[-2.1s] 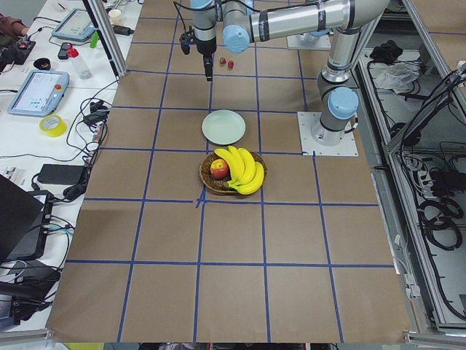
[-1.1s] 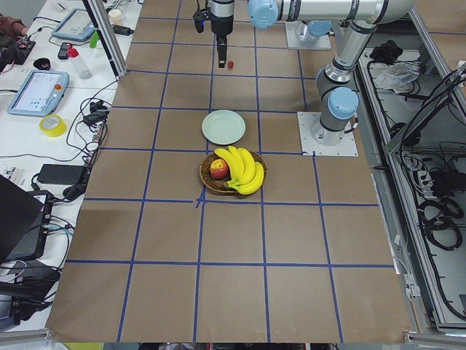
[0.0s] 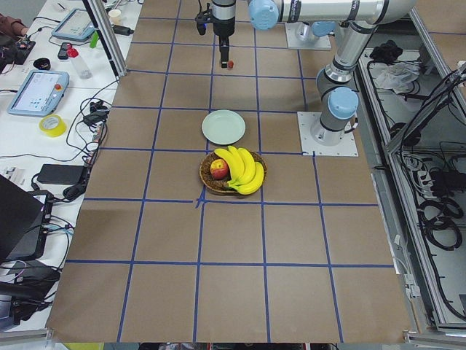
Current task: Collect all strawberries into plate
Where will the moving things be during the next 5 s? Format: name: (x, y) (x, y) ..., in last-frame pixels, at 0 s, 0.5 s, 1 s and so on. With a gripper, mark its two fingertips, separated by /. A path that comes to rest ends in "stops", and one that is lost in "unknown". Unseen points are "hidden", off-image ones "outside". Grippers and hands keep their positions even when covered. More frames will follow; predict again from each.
red strawberry: (231, 65) (231, 65) (231, 65) (231, 65) (231, 65) (225, 71) (220, 77) (221, 82) (221, 87) stops
robot's right gripper: (213, 9)/outside (214, 40)/(217, 30) (223, 63)/(226, 54) (229, 71)/(232, 62) (228, 69)/(230, 65) (221, 70)/(223, 66) (219, 87)/(221, 83) (219, 92)/(222, 87) (213, 74)/(217, 63) (214, 61)/(217, 50) (220, 66)/(222, 58)

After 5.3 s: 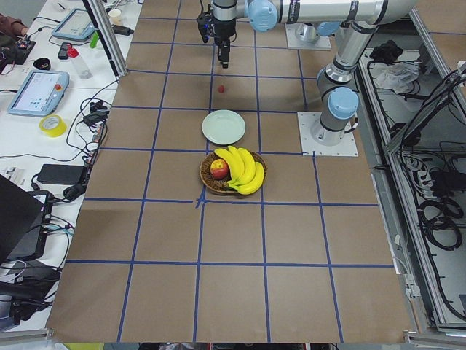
robot's right gripper: (221, 65)/(223, 61) (222, 74)/(224, 71) (224, 86)/(226, 83) (221, 83)/(225, 74) (212, 55)/(217, 45) (215, 33)/(219, 23) (221, 34)/(224, 26) (222, 36)/(223, 29) (223, 36)/(224, 29) (223, 35)/(224, 31) (219, 31)/(220, 27)

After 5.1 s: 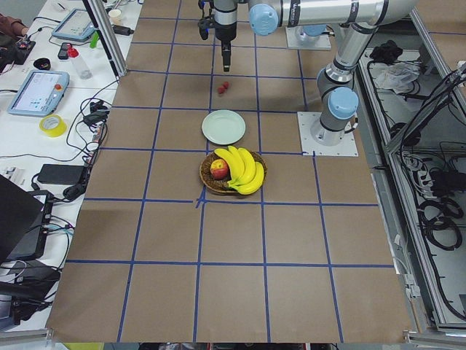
robot's left gripper: (226, 72)/(225, 58) (226, 72)/(225, 58) (227, 72)/(225, 58) (228, 72)/(226, 58) (228, 72)/(226, 58) (228, 73)/(226, 59) (228, 74)/(226, 60) (227, 74)/(226, 60) (228, 76)/(226, 62) (223, 77)/(222, 63) (203, 77)/(203, 61)
robot's right gripper: (219, 31)/(220, 27) (219, 46)/(220, 42) (216, 67)/(217, 64) (213, 80)/(214, 77) (215, 83)/(217, 80) (214, 83)/(217, 77) (213, 81)/(217, 74) (213, 79)/(216, 71) (209, 47)/(213, 39) (215, 14)/(220, 4) outside

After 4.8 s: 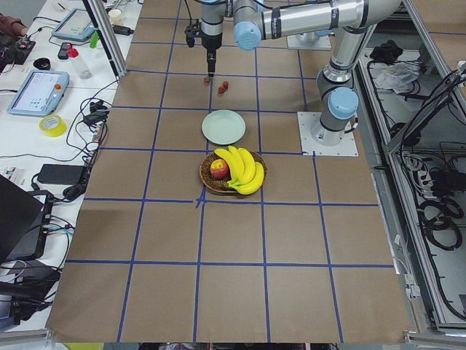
red strawberry: (207, 79) (207, 79) (207, 79) (207, 79) (207, 79) (207, 79) (207, 79) (205, 78) (203, 80) (203, 93) (212, 116)
robot's left gripper: (212, 77)/(211, 62) (196, 78)/(198, 63) (195, 80)/(198, 66) (200, 83)/(203, 70) (205, 86)/(209, 73) (204, 86)/(208, 74) (204, 85)/(207, 75) (205, 83)/(206, 79) (199, 80)/(200, 75) (197, 94)/(198, 89) (212, 121)/(213, 117)

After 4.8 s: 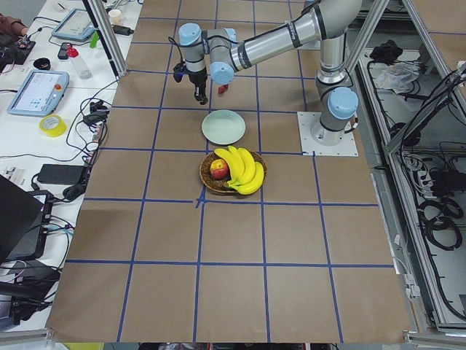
red strawberry: (203, 101) (217, 125) (223, 134) (229, 135) (235, 135) stops
robot's left gripper: (206, 110)/(206, 106) (217, 130)/(218, 125) (220, 136)/(220, 129) (212, 134)/(212, 119) (203, 111)/(203, 96) (208, 94)/(206, 79) (217, 94)/(213, 80) (221, 95)/(217, 82) (222, 95)/(219, 85) (223, 95)/(220, 86) (220, 93)/(218, 88)

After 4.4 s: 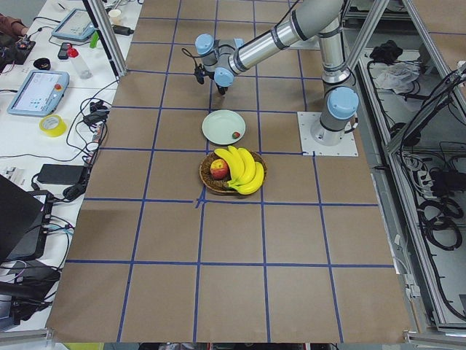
red strawberry: (221, 90) (215, 92) (209, 94) (208, 102) (212, 115) (216, 128) (217, 136) stops
robot's left gripper: (223, 95)/(220, 85) (221, 93)/(220, 88) (211, 93)/(210, 89) (208, 111)/(208, 106) (218, 129)/(218, 124) (221, 134)/(221, 128) (217, 132)/(217, 118) (214, 108)/(214, 93) (216, 88)/(216, 73) (219, 88)/(223, 74) (223, 90)/(228, 77)

